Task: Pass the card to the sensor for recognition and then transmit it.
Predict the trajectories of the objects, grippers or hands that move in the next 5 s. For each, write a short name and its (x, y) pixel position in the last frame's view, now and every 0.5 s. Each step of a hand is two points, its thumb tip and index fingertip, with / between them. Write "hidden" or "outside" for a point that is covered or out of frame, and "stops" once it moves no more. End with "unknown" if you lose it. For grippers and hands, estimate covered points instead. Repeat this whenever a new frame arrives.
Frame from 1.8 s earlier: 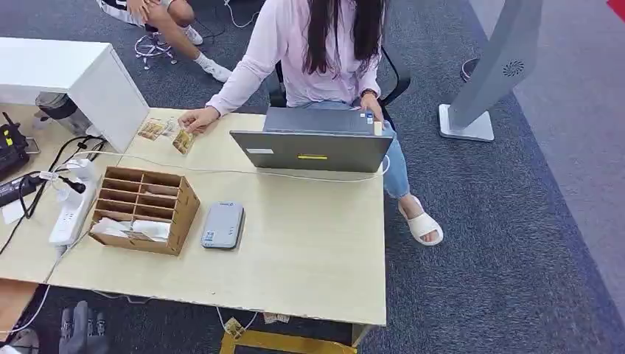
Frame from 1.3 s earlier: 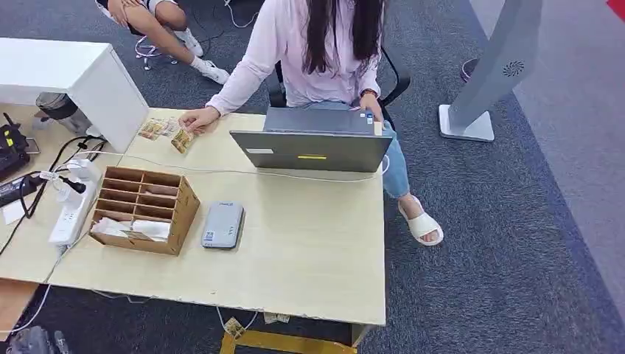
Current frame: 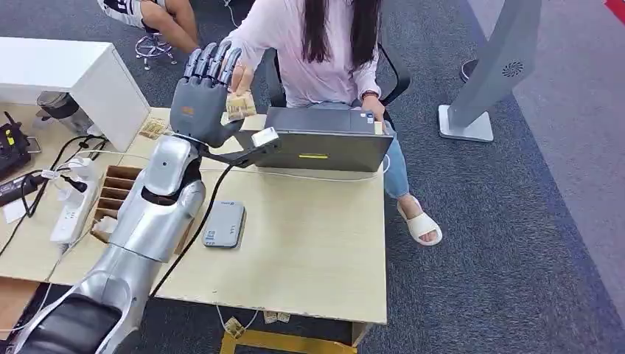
yellow printed card: (240, 105) (232, 114) (230, 113) (223, 154) (212, 180) (201, 206) (199, 213) (207, 211) (215, 210) (219, 193) (212, 116)
robot hand: (241, 118)/(237, 50) (234, 121)/(236, 76) (231, 118)/(233, 107) (233, 160)/(231, 150) (218, 186)/(217, 176) (204, 212)/(203, 202) (204, 220)/(201, 210) (211, 218)/(209, 207) (217, 215)/(217, 205) (221, 198)/(221, 187) (215, 122)/(214, 109)
human hand on the left: (239, 94)/(232, 92) (238, 107)/(230, 104) (251, 103)/(243, 101) (285, 98)/(282, 102) (315, 102)/(316, 106) (345, 106)/(350, 110) (346, 106)/(351, 110) (346, 105)/(351, 110) (347, 105)/(351, 110) (345, 104)/(349, 109) (334, 100)/(335, 106)

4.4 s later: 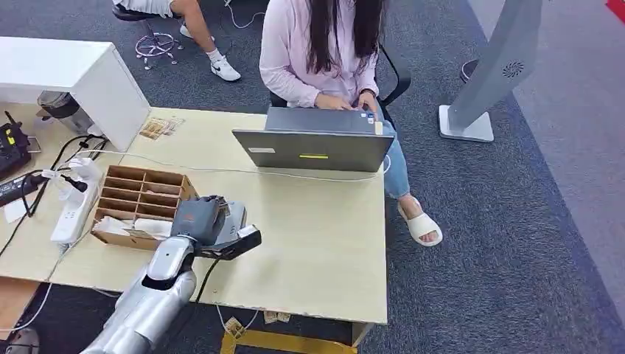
yellow printed card: (221, 208) (213, 131) (206, 54) (209, 57) (212, 61) (245, 98) (236, 124) (231, 140) stops
robot hand: (223, 213)/(223, 202) (216, 137)/(216, 124) (210, 61)/(209, 46) (212, 65)/(211, 45) (214, 70)/(213, 44) (226, 102)/(221, 39) (202, 198)/(206, 141) (178, 256)/(188, 202) (159, 254)/(168, 200) (148, 251)/(154, 197) (142, 251)/(145, 197)
human hand on the left: (348, 105)/(352, 110) (336, 101)/(338, 107) (324, 97)/(324, 104) (274, 83)/(273, 84) (224, 68)/(222, 64) (242, 100)/(240, 107) (235, 118)/(230, 126) (231, 129)/(225, 138) stops

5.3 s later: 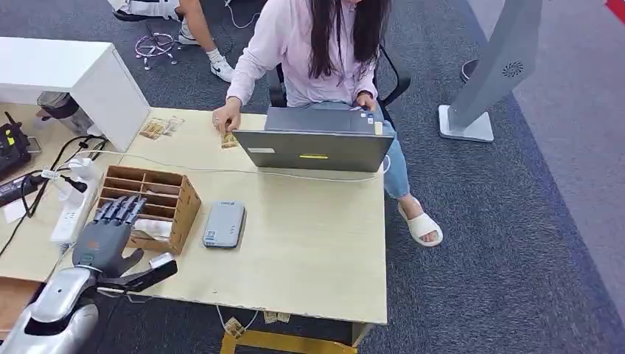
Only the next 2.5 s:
brown card: (140, 238) (144, 237) (145, 232) (137, 202) (150, 137) (192, 102)
robot hand: (142, 251)/(145, 199) (142, 244)/(145, 216) (142, 235)/(144, 225) (140, 208)/(135, 197) (143, 138)/(143, 127) (188, 104)/(188, 92)
human hand on the left: (229, 129)/(224, 136) (229, 129)/(224, 136) (229, 129)/(224, 136) (227, 129)/(221, 136) (214, 123)/(206, 130) (196, 105)/(187, 114)

